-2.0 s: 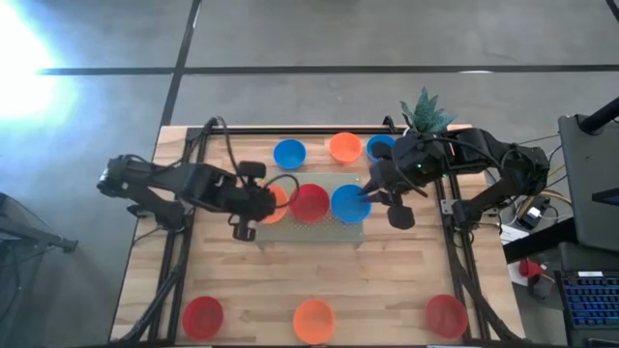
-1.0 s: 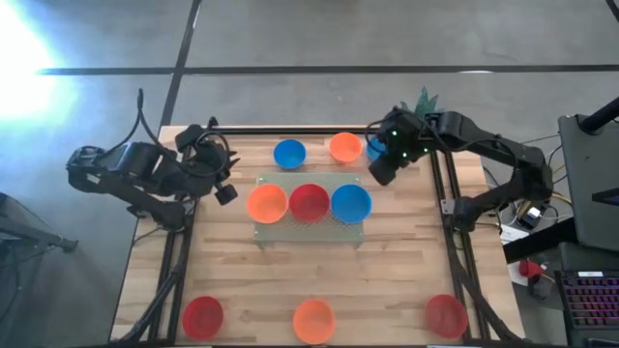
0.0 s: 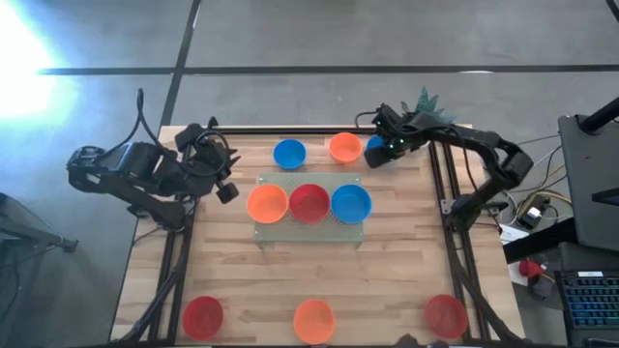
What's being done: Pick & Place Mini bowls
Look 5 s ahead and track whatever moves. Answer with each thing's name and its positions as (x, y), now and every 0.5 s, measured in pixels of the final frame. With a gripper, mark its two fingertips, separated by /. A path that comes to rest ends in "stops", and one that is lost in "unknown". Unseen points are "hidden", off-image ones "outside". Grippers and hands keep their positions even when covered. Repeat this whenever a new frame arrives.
blue mini bowl: (382, 149) (383, 149) (384, 150) (383, 151) (382, 152) (382, 151) (381, 147) (369, 149) (357, 157) (353, 182) (350, 197)
robot's right gripper: (380, 160)/(383, 159) (375, 161)/(377, 160) (373, 159)/(375, 158) (373, 159)/(375, 158) (371, 162)/(373, 160) (371, 163)/(373, 162) (372, 158)/(372, 158) (371, 155)/(371, 155) (358, 177)/(358, 177) (359, 213)/(359, 213) (355, 217)/(355, 217)

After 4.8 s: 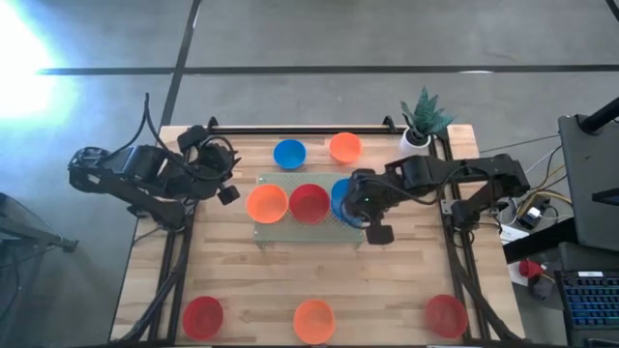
robot's left gripper: (238, 152)/(240, 157) (237, 152)/(240, 156) (237, 152)/(240, 156) (237, 152)/(240, 156) (237, 152)/(240, 156) (237, 152)/(240, 156) (237, 152)/(240, 156) (239, 156)/(241, 161) (242, 180)/(243, 185) (241, 199)/(241, 204) (235, 222)/(235, 227)
robot's right gripper: (355, 217)/(355, 217) (355, 218)/(355, 218) (357, 219)/(356, 217) (356, 217)/(355, 211) (355, 215)/(355, 214) (355, 216)/(355, 216) (356, 218)/(355, 214) (353, 214)/(352, 208) (357, 206)/(356, 202) stops

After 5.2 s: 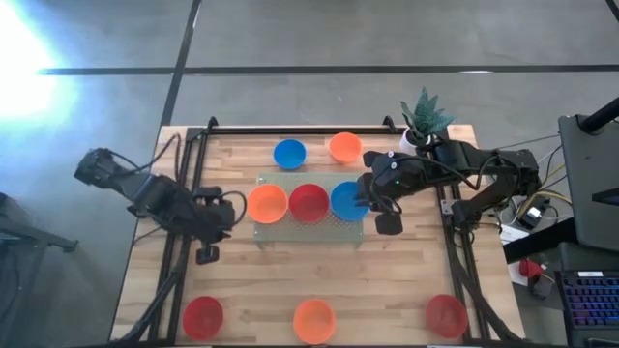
red mini bowl: (202, 318) (202, 318) (202, 318) (202, 318) (202, 318) (202, 318) (200, 316) (206, 317) (233, 298) (252, 246) (281, 206)
robot's left gripper: (231, 232)/(230, 237) (222, 274)/(221, 279) (214, 291)/(213, 295) (213, 298)/(211, 302) (211, 298)/(209, 302) (212, 298)/(211, 302) (211, 298)/(210, 301) (213, 308)/(212, 308) (239, 278)/(239, 278) (244, 227)/(244, 227) (272, 174)/(272, 174)

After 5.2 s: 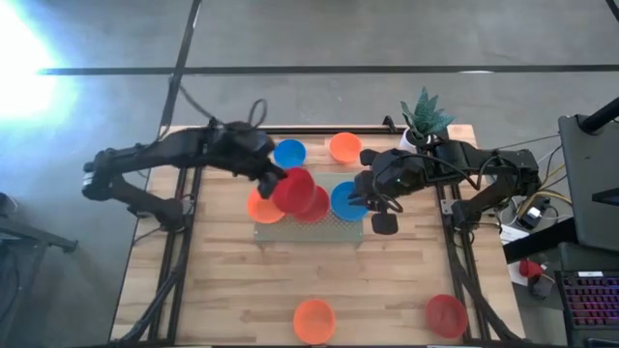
red mini bowl: (293, 190) (308, 196) stops
robot's left gripper: (287, 174)/(287, 174) (300, 182)/(300, 182) (301, 182)/(301, 183) (300, 181)/(302, 184) (304, 174)/(306, 179) (306, 176)/(306, 176) (306, 170)/(306, 170) (304, 181)/(304, 181) (301, 180)/(301, 180) (296, 197)/(296, 197) (289, 239)/(289, 239)

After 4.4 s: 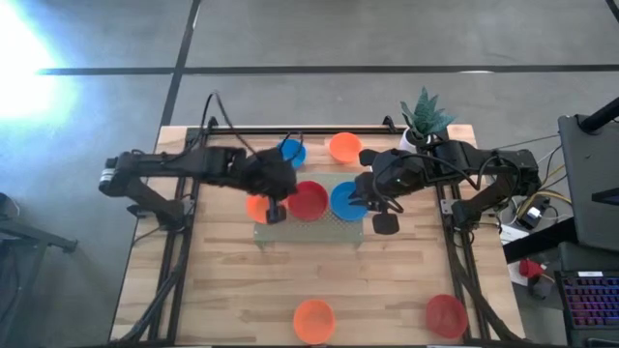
orange mini bowl: (314, 321) (314, 321) (314, 321) (314, 321) (314, 321) (314, 321) (314, 321) (313, 322) (308, 323) (294, 288) (277, 243)
robot's left gripper: (297, 191)/(297, 191) (291, 229)/(291, 229) (283, 275)/(283, 275) (280, 289)/(280, 292) (293, 296)/(294, 303) (304, 300)/(305, 307) (308, 298)/(309, 304) (308, 299)/(310, 305) (306, 307)/(306, 307) (296, 289)/(296, 289) (271, 227)/(271, 227)
robot's right gripper: (350, 204)/(349, 200) (351, 204)/(350, 200) (352, 205)/(351, 201) (358, 218)/(356, 214) (362, 217)/(361, 213) stops

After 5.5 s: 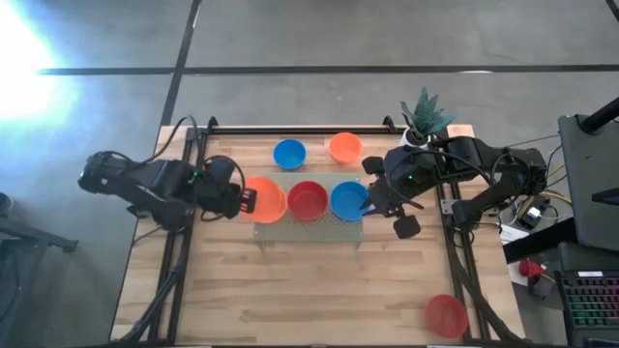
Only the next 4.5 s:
orange mini bowl: (259, 198) (262, 197) (266, 203) (268, 207) stops
robot's left gripper: (243, 191)/(243, 191) (245, 191)/(245, 191) (250, 195)/(251, 195) (252, 194)/(256, 195) (255, 192)/(259, 194) (256, 190)/(260, 192) (257, 188)/(261, 191) (254, 189)/(258, 191) (274, 192)/(277, 197) (277, 211)/(279, 216)
robot's right gripper: (363, 215)/(361, 211) (363, 215)/(361, 211) (363, 215)/(361, 211) (363, 215)/(361, 211) (363, 215)/(361, 211) (363, 215)/(361, 211) (363, 215)/(361, 211) (363, 215)/(361, 211) (390, 222)/(389, 219) (419, 258)/(417, 254)

